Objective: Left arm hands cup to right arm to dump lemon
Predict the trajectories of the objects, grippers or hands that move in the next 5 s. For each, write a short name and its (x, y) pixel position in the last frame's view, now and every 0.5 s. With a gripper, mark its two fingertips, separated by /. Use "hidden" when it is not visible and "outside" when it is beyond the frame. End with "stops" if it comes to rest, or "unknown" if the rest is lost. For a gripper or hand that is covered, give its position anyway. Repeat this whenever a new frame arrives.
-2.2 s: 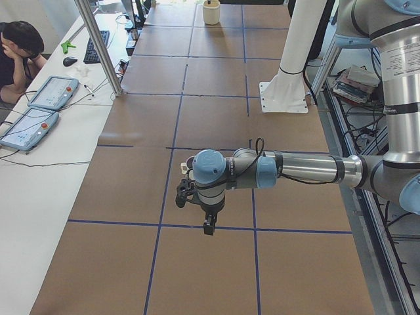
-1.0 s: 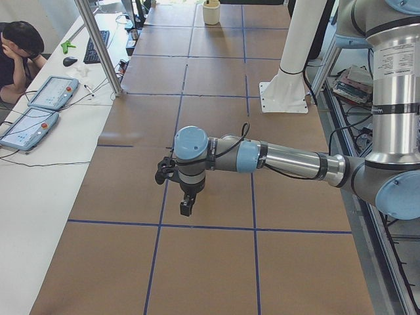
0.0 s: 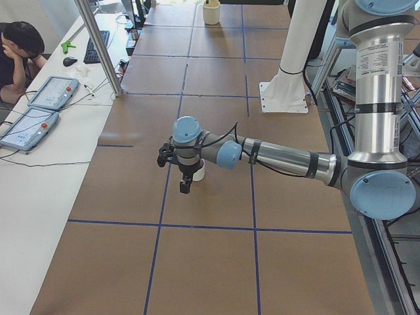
white cup with handle: (195, 169) (195, 169) (195, 169) (195, 169) (190, 155) (184, 133) (179, 118) (177, 102) (175, 85) (178, 82) (182, 78)
robot's left gripper: (190, 187)/(195, 168) (193, 182)/(196, 165) (195, 184)/(198, 167) (193, 177)/(194, 168) (193, 169)/(193, 168) (185, 143)/(185, 143) (179, 113)/(179, 113) (180, 96)/(180, 95) (176, 89)/(176, 88) (180, 81)/(180, 80) (185, 78)/(185, 78)
robot's right gripper: (210, 10)/(209, 4) (210, 10)/(209, 4) (210, 10)/(209, 5) (210, 10)/(209, 5) (209, 9)/(207, 4) (202, 10)/(199, 4) (196, 22)/(189, 17) (191, 35)/(183, 31) (190, 57)/(181, 51) (198, 73)/(188, 65) (200, 76)/(190, 68)

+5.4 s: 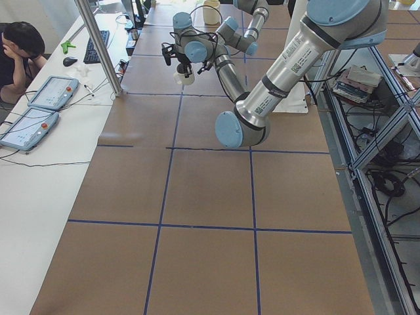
white cup with handle: (185, 75) (185, 74) (186, 73) (186, 72) (187, 72) (188, 71) (188, 71) (188, 71) (188, 71) (184, 62) (187, 44)
robot's left gripper: (187, 78)/(187, 77) (188, 77)/(188, 76) (189, 76)/(188, 76) (189, 75)/(189, 75) (190, 75)/(190, 75) (192, 74)/(191, 73) (193, 73)/(191, 68) (190, 76)/(184, 62) (179, 101)/(177, 86) (168, 128)/(172, 112) (168, 144)/(173, 128)
robot's right gripper: (199, 78)/(190, 70) (196, 82)/(187, 73) (195, 83)/(186, 74) (194, 83)/(186, 74) (194, 83)/(186, 74) (195, 83)/(186, 74) (194, 83)/(186, 75) (194, 83)/(186, 75) (193, 83)/(186, 75) (187, 71)/(182, 64) (186, 47)/(184, 40)

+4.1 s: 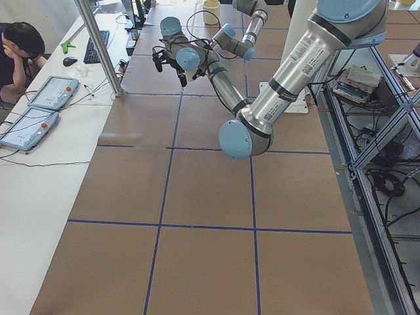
white cup with handle: (188, 71) (182, 58) (189, 38) (197, 18) (201, 7) hidden hidden hidden hidden hidden hidden
robot's left gripper: (175, 109)/(175, 94) (168, 134)/(173, 119) (168, 146)/(173, 130) (168, 150)/(172, 134) (169, 149)/(173, 133) (170, 146)/(174, 130) (170, 144)/(174, 129) stops
robot's right gripper: (191, 81)/(185, 73) (186, 65)/(182, 58) (188, 39)/(187, 33) (199, 22)/(198, 17) (208, 17)/(207, 15) (209, 7)/(210, 10) outside/(209, 4) outside/(209, 0) outside outside outside

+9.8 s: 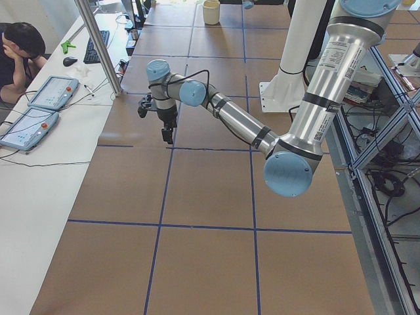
white cup with handle: hidden hidden hidden hidden hidden hidden (182, 15) (174, 40) (188, 50) (190, 57) (189, 62)
robot's left gripper: (171, 144)/(175, 129) (171, 144)/(175, 129) (171, 144)/(175, 129) (171, 144)/(175, 129) (171, 144)/(175, 128) (172, 140)/(176, 125) (178, 129)/(181, 115) (181, 114)/(181, 100) (180, 99)/(178, 86) (187, 85)/(184, 71) (194, 75)/(190, 62)
robot's right gripper: outside outside outside outside (207, 7)/(204, 1) (197, 12)/(193, 6) (182, 29)/(178, 22) (178, 54)/(174, 45) (186, 69)/(182, 60) (192, 77)/(187, 66) (192, 77)/(188, 67)

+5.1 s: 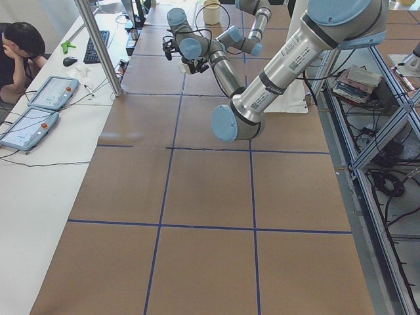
robot's left gripper: (194, 74)/(189, 61) (192, 72)/(188, 59) (194, 73)/(190, 60) (196, 72)/(192, 63) (195, 71)/(193, 65) (195, 70)/(193, 65) (195, 70)/(193, 65) (195, 69)/(194, 67) stops

